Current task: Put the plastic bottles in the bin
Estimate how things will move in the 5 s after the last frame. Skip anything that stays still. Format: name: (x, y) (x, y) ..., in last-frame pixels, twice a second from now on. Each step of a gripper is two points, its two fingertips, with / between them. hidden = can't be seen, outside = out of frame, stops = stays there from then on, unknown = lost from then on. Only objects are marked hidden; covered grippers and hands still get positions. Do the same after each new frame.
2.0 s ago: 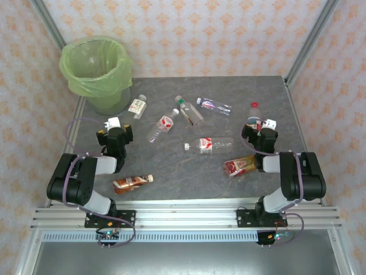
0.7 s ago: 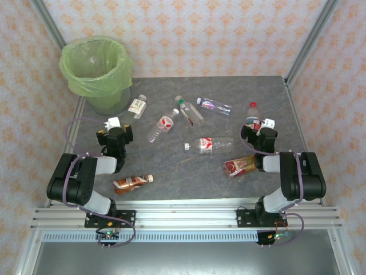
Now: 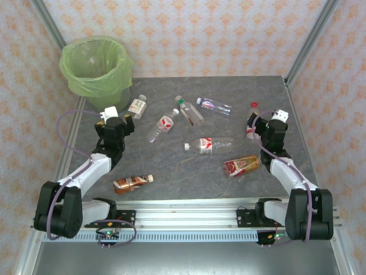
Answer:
brown coffee bottle: (132, 184) (132, 184) (132, 184) (132, 184) (132, 184) (132, 185) (135, 175) (140, 162) (139, 150) (144, 124) (135, 93)
robot's left gripper: (104, 122)/(125, 117) (117, 121)/(137, 115) (118, 161)/(137, 148) (116, 184)/(131, 166) (125, 194)/(133, 173) (127, 197)/(131, 179) (126, 186)/(133, 175) (132, 162)/(140, 155) (129, 147)/(139, 141) (134, 118)/(145, 112) (128, 92)/(140, 88)
robot's right gripper: (257, 115)/(275, 123) (258, 114)/(273, 126) (254, 114)/(269, 126) (231, 120)/(247, 123) (224, 123)/(241, 122) (225, 124)/(242, 123) (225, 125)/(242, 124) (225, 123)/(242, 123) (226, 118)/(243, 119) (209, 116)/(225, 114) (195, 117)/(212, 112)

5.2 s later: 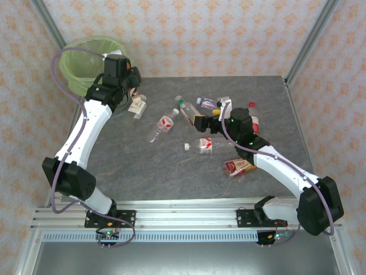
brown coffee bottle: (131, 81) (116, 64) (104, 53) (103, 61) (105, 64) hidden hidden hidden hidden hidden hidden
robot's left gripper: (122, 76)/(133, 73) (97, 39)/(110, 35) (87, 51)/(96, 43) (98, 66)/(106, 58) (101, 68)/(108, 60) (101, 69)/(111, 59) (98, 61)/(110, 49) (98, 62)/(115, 48) (114, 70)/(133, 58) (118, 90)/(136, 80) (120, 96)/(137, 86)
robot's right gripper: (196, 116)/(213, 112) (204, 113)/(223, 109) (208, 115)/(227, 112) (206, 117)/(226, 113) (206, 117)/(225, 114) (206, 117)/(225, 114) (212, 118)/(232, 117) (240, 126)/(260, 133) (243, 133)/(262, 138) (244, 136)/(261, 139) (243, 136)/(256, 139)

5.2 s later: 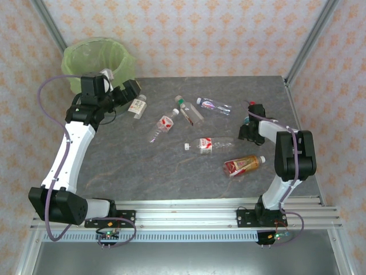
red-capped water bottle: (252, 122) (253, 119) (247, 107) (226, 100) (207, 102) (193, 106) (188, 108) (185, 109) (183, 109) (180, 108) (177, 108)
robot's left gripper: (120, 97)/(137, 87) (122, 100)/(139, 90) (130, 99)/(146, 90) (149, 100)/(165, 93) (170, 99)/(185, 94) (176, 89)/(190, 84) (181, 88)/(190, 85) (177, 88)/(189, 85) (167, 82)/(176, 79) (170, 82)/(174, 80) (166, 82)/(171, 81)
robot's right gripper: (244, 136)/(256, 138) (246, 136)/(255, 138) (243, 126)/(252, 128) (220, 119)/(229, 119) (203, 123)/(211, 120) (189, 126)/(197, 122) (185, 127)/(192, 123) (185, 127)/(192, 122) (184, 127)/(191, 122) (183, 128)/(190, 124) (184, 126)/(199, 117)

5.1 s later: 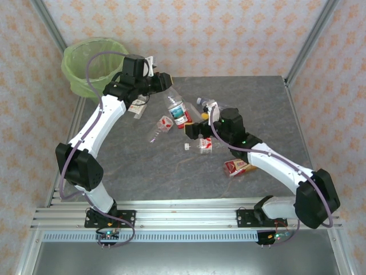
red-capped water bottle: (177, 108) (168, 106) (157, 96) (143, 78) (116, 50) hidden hidden hidden hidden hidden hidden
robot's left gripper: (165, 82)/(170, 80) (157, 83)/(162, 81) (145, 69)/(151, 68) (130, 47)/(138, 47) (102, 16)/(111, 18) (75, 15)/(83, 14) (74, 39)/(82, 38) (83, 53)/(90, 53) (82, 60)/(103, 57) (86, 49)/(109, 44) (109, 52)/(130, 45)
robot's right gripper: (186, 124)/(202, 116) (199, 115)/(219, 112) (199, 114)/(219, 112) (199, 115)/(219, 113) (199, 115)/(219, 113) (201, 113)/(221, 111) (202, 112)/(223, 111) (204, 113)/(224, 111) (204, 114)/(225, 112) (207, 112)/(228, 113) (222, 111)/(241, 118)

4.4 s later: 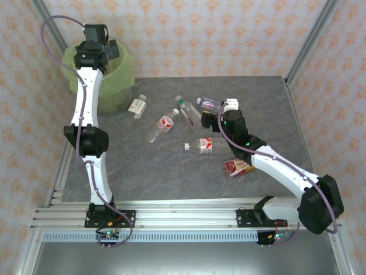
bottle with red and gold label: (243, 166) (243, 166) (243, 166) (243, 166) (243, 166) (243, 165) (242, 165) (242, 159) (238, 150) (228, 145) (219, 139)
robot's left gripper: (85, 52)/(108, 47) (100, 49)/(122, 42) (134, 69)/(153, 64) (133, 83)/(152, 77) (131, 86)/(151, 81) (128, 95)/(147, 89) (127, 97)/(146, 91) (127, 97)/(147, 91) (131, 98)/(150, 93) (141, 99)/(158, 94) (148, 103)/(164, 98)
robot's right gripper: (207, 112)/(228, 112) (218, 110)/(238, 115) (241, 117)/(257, 129) (259, 136)/(271, 154) (259, 145)/(266, 162) (257, 150)/(261, 163) (258, 156)/(261, 163) (259, 151)/(261, 156) (259, 139)/(260, 144) (250, 126)/(252, 130) (230, 118)/(233, 121)

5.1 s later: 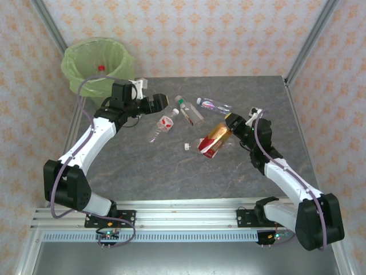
bottle with red and gold label: (217, 138) (203, 131) (194, 129) (193, 128) (194, 128) (196, 128) (195, 123) (186, 116) (174, 109) (156, 95) (142, 69)
robot's left gripper: (151, 104)/(167, 100) (185, 119)/(198, 127) (192, 122)/(206, 132) (195, 125)/(206, 134) (197, 126)/(205, 133) (198, 125)/(207, 131) (201, 124)/(209, 130) (189, 117)/(199, 121) (175, 109)/(185, 112) (153, 94)/(165, 95) (137, 65)/(152, 65)
robot's right gripper: (228, 115)/(231, 118) (211, 104)/(214, 106) (201, 102)/(204, 104) (200, 101)/(203, 102) (202, 102)/(206, 104) (204, 100)/(210, 103) (208, 99)/(217, 104) (208, 97)/(221, 102) (219, 103)/(235, 112) (223, 108)/(239, 117) (216, 111)/(233, 118)

